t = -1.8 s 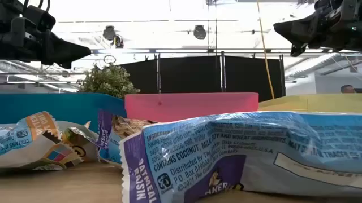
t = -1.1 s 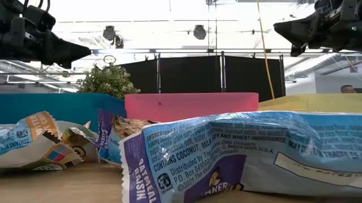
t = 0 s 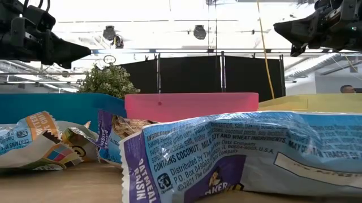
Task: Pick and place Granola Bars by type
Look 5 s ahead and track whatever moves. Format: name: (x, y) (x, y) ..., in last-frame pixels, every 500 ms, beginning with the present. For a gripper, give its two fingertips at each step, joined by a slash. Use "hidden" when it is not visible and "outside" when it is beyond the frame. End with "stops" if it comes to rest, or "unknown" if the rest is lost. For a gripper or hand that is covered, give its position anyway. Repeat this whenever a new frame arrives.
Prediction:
robot's left gripper: (90, 54)/(88, 52) (90, 53)/(88, 52) (90, 54)/(88, 52) (90, 54)/(88, 52) (89, 42)/(87, 39) (83, 15)/(77, 11) (59, 19)/(55, 13) outside outside outside outside
robot's right gripper: (272, 38)/(272, 38) (272, 38)/(272, 38) (272, 38)/(272, 38) (272, 38)/(272, 38) (272, 38)/(272, 38) (271, 41)/(271, 41) (271, 42)/(271, 42) stops

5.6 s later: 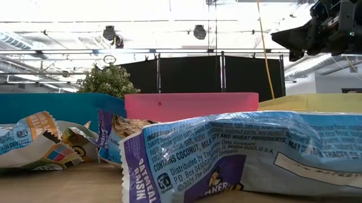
blue granola bar with orange ends: (20, 142) hidden hidden hidden (45, 5) hidden hidden hidden hidden hidden hidden
robot's left gripper: outside outside outside outside (41, 26)/(34, 24) (57, 98)/(53, 99) (59, 106)/(52, 107) (71, 93)/(51, 94) (64, 23)/(52, 13) (83, 33)/(83, 33) (79, 50)/(79, 50)

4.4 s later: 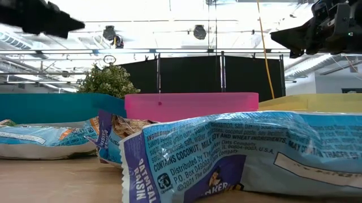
robot's left gripper: (84, 27)/(83, 27) (79, 53)/(79, 52) (80, 40)/(78, 39) (87, 37)/(85, 37) (89, 21)/(87, 20) (87, 19)/(86, 18) (87, 27)/(86, 26) (89, 34)/(88, 33) (89, 36)/(88, 35) stops
robot's right gripper: (270, 46)/(270, 46) (269, 49)/(269, 49) (269, 42)/(269, 42) (268, 43)/(268, 43) (274, 17)/(274, 17) (268, 24)/(268, 24) (261, 39)/(261, 39) outside outside outside outside

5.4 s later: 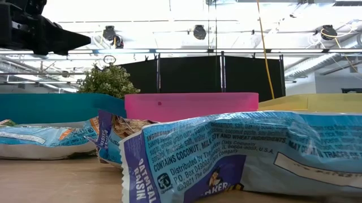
green granola bar with purple ends: hidden hidden hidden hidden (189, 134) (186, 136) (186, 137) (186, 137) hidden (182, 81) (180, 30)
robot's left gripper: (90, 39)/(89, 39) (90, 39)/(89, 39) (89, 45)/(88, 44) (89, 47)/(88, 46) (89, 47)/(88, 46) (89, 47)/(88, 46) (89, 48)/(88, 48) stops
robot's right gripper: outside (207, 107)/(199, 105) (231, 144)/(221, 138) (213, 143)/(206, 136) (225, 172)/(213, 161) (203, 156)/(195, 147) (219, 132)/(205, 120) (209, 179)/(196, 158) (196, 171)/(193, 163) (184, 109)/(183, 109) (171, 39)/(172, 39)

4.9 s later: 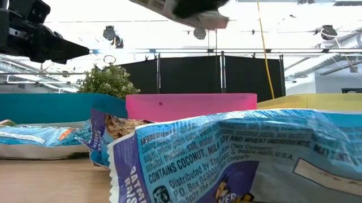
green granola bar with purple ends: (177, 8) (187, 93) hidden hidden hidden hidden hidden hidden hidden hidden hidden
robot's right gripper: (170, 23)/(170, 23) (182, 107)/(182, 107) (197, 132)/(196, 131) (187, 82)/(188, 83) (200, 12)/(200, 15) (202, 14)/(202, 14) (203, 10)/(203, 10) outside outside (351, 68)/(341, 69) (360, 133)/(311, 122)

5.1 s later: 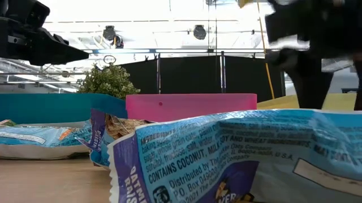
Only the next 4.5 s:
green granola bar with red ends: hidden hidden hidden (287, 69) (302, 69) (314, 87) hidden hidden hidden hidden
robot's right gripper: (355, 151)/(311, 137) outside/(329, 170) (305, 132)/(299, 131) (259, 69)/(257, 69) (283, 75)/(282, 75) (310, 110)/(309, 109) (312, 115)/(311, 115) (314, 116)/(311, 115) (322, 118)/(316, 116) (310, 86)/(307, 86)

